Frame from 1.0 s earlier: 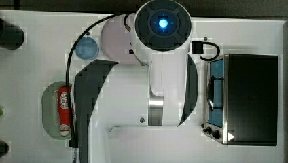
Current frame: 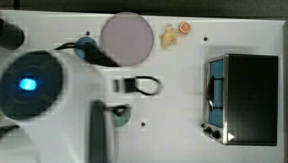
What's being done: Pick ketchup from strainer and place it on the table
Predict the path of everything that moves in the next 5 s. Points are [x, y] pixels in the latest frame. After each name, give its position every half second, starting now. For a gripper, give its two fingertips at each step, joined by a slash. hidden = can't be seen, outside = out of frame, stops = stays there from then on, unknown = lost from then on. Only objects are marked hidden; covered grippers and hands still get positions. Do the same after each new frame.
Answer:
red ketchup bottle: hidden [67, 109] [67, 109] [67, 109] hidden hidden hidden hidden [54, 106] hidden hidden
gripper: [118, 103]/[93, 83] [70, 113]/[45, 104] [48, 112]/[22, 108] [62, 115]/[40, 114] [68, 112]/[47, 112] [74, 107]/[55, 105] [69, 104]/[55, 103] [68, 108]/[54, 105] [46, 100]/[29, 95] [87, 68]/[70, 63] [168, 61]/[152, 55]

